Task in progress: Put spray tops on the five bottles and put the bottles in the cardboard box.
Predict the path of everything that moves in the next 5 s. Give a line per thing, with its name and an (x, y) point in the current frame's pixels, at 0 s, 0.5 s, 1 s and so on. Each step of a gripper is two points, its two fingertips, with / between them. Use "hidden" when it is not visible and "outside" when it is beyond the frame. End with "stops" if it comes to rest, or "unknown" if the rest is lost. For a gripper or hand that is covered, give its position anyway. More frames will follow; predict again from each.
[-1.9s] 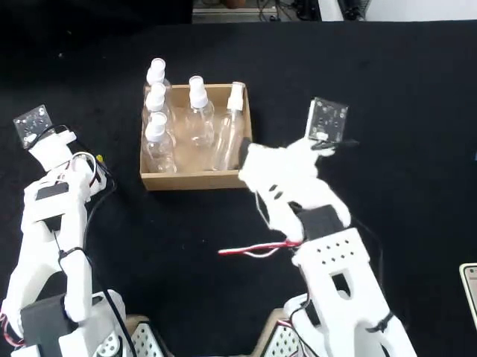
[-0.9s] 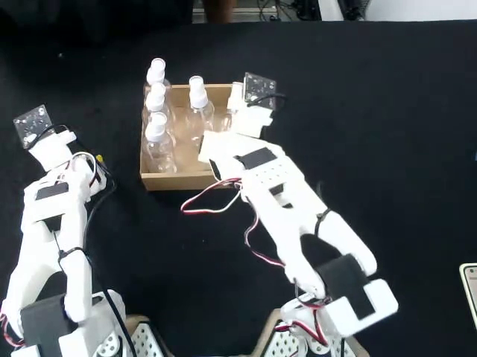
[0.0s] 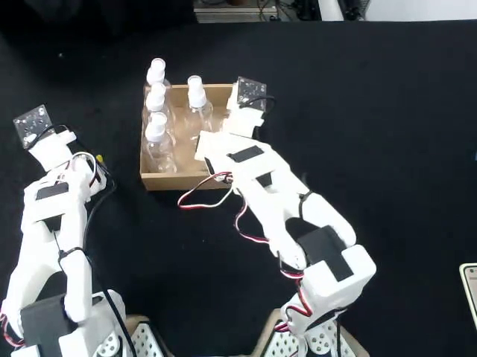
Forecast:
clear spray bottle: (228, 130) (230, 129) (245, 113) (283, 104) (356, 103) (430, 103) (441, 124) (433, 139) (434, 147) stops
right gripper: (212, 143)/(240, 141) (215, 140)/(241, 140) (228, 128)/(255, 129) (263, 119)/(294, 122) (332, 114)/(368, 124) (401, 109)/(443, 125) (414, 125)/(455, 143) (408, 137)/(447, 153) (409, 140)/(453, 161) (413, 134)/(470, 162) (414, 129)/(466, 155)

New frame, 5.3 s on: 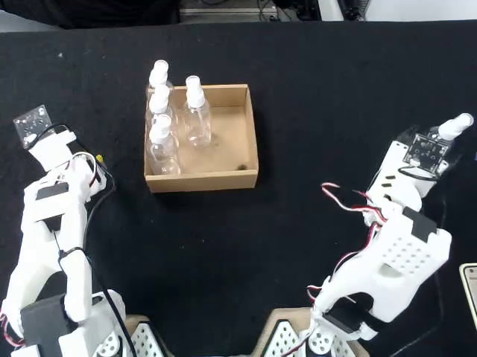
clear spray bottle: (433, 146) (437, 139) (312, 96) (239, 115) (237, 121) (236, 126) (234, 131) (232, 134) (231, 137) stops
right gripper: (415, 126)/(461, 150) (423, 121)/(461, 136) (291, 90)/(330, 92) (219, 115)/(256, 109) (217, 119)/(252, 111) (215, 122)/(248, 113) (213, 125)/(245, 114) (211, 125)/(245, 113) (209, 126)/(248, 112) (210, 127)/(255, 113) (210, 118)/(260, 102)

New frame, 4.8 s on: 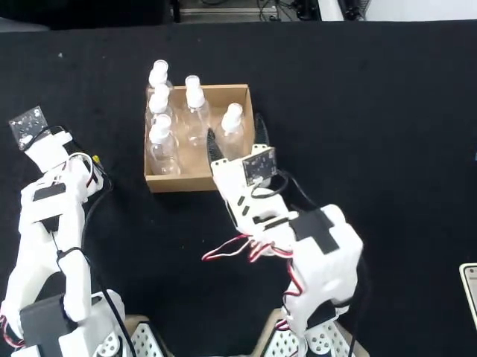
white smartphone: (470, 292) (470, 292) (470, 292) (470, 292) (470, 292) (470, 292) (470, 292) (470, 292) (466, 305) (464, 312) hidden
left gripper: (69, 165)/(77, 161) (69, 165)/(77, 161) (85, 182)/(92, 179) (100, 199)/(107, 197) (100, 228)/(108, 228) (103, 242)/(110, 242) stops
right gripper: (210, 127)/(258, 113) (209, 104)/(262, 86) (264, 146)/(297, 137) (318, 188)/(331, 188) (328, 226)/(336, 227) (327, 238)/(335, 240) (323, 239)/(331, 241) (318, 239)/(326, 240) (308, 239)/(316, 239) (302, 239)/(310, 238) (302, 239)/(310, 238)

